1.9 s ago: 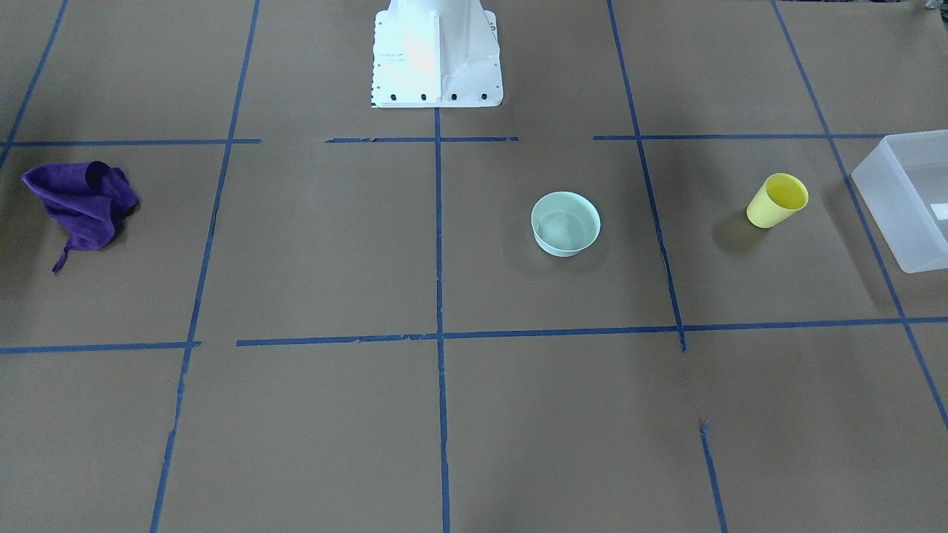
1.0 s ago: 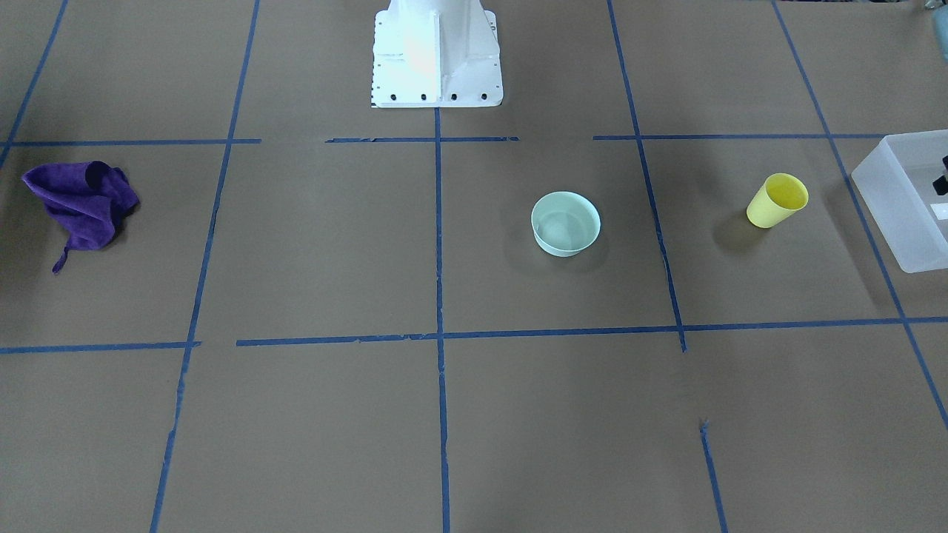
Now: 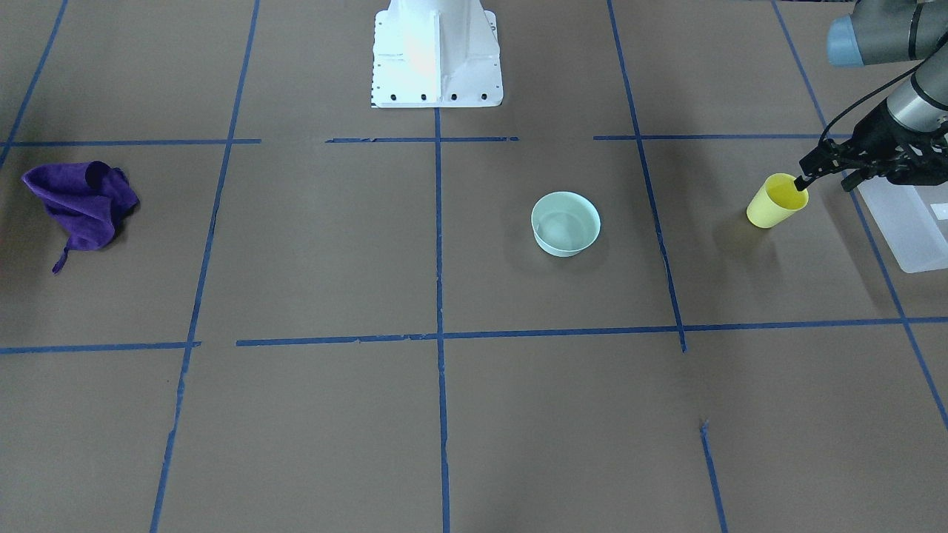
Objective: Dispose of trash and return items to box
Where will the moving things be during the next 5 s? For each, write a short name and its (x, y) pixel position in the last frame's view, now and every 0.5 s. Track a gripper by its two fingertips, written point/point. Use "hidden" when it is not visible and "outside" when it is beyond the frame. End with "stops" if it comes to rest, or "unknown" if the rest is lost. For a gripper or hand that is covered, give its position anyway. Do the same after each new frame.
yellow cup: (776, 200) (776, 199) (775, 199) (778, 196) (791, 189) (800, 184) hidden hidden hidden hidden hidden
purple cloth: (83, 203) (83, 203) (83, 203) (83, 203) (83, 203) (83, 203) (83, 203) (83, 203) (84, 202) (76, 203) (62, 204)
robot's left gripper: (839, 188)/(795, 186) (822, 193)/(780, 192) (801, 199)/(777, 199) (787, 197)/(786, 197) (794, 188)/(792, 188) (837, 187)/(836, 187) (934, 197)/(932, 197) outside outside outside outside
robot's right gripper: outside outside outside outside outside outside (25, 197)/outside (52, 183)/outside (53, 179)/(15, 192) (41, 188)/(39, 188) (11, 180)/(8, 181)

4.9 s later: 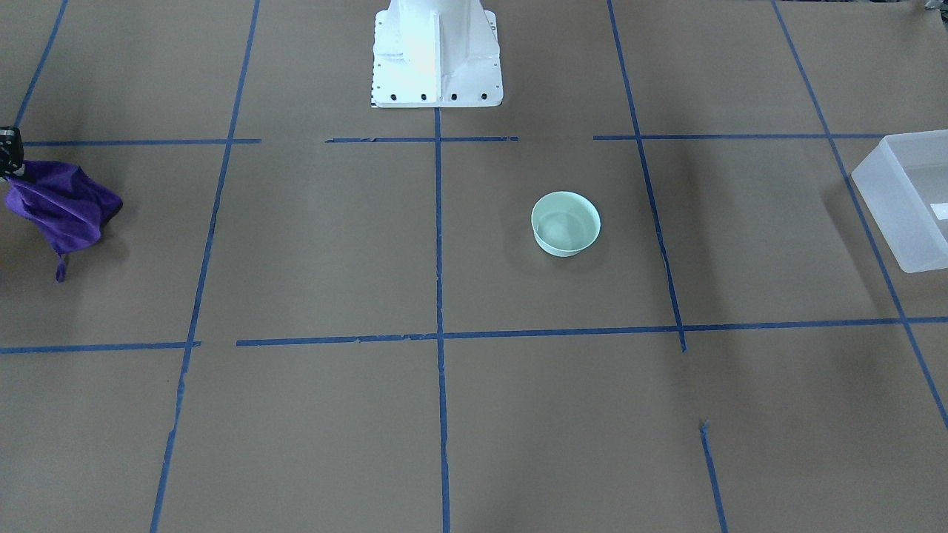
robot's left gripper: outside outside outside outside outside outside outside/(939, 185) (877, 188)/(826, 185) (781, 186)/(735, 184) (684, 193)/(640, 197) (627, 200)/(584, 206)
robot's right gripper: (19, 183)/(16, 184) outside outside outside outside outside outside outside outside outside outside

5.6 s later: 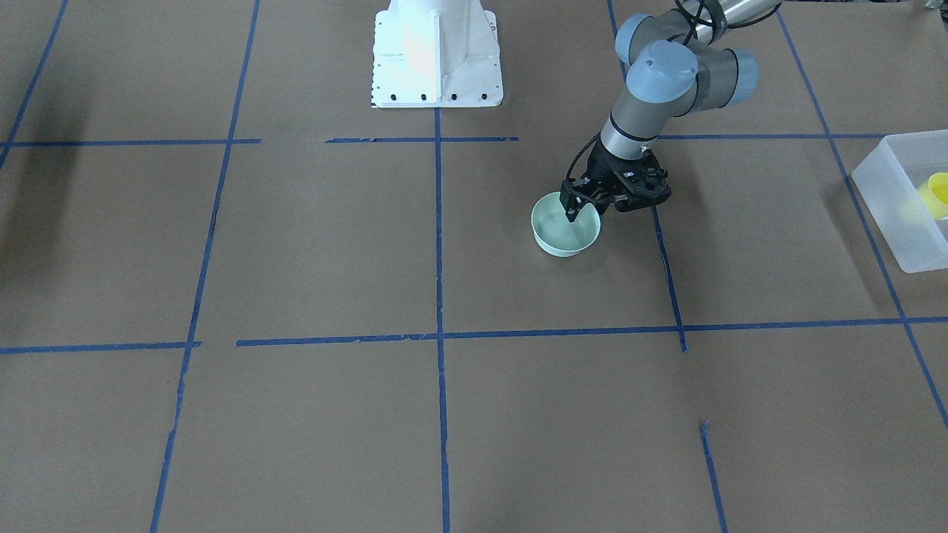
pale green bowl: (566, 224) (569, 218) (581, 214) (688, 223) (776, 231) hidden hidden hidden hidden hidden hidden
robot's left gripper: (599, 209)/(564, 216) (585, 214)/(583, 215) (614, 213)/(612, 214) (704, 232)/(702, 232) (828, 233)/(826, 233) outside outside outside outside outside outside

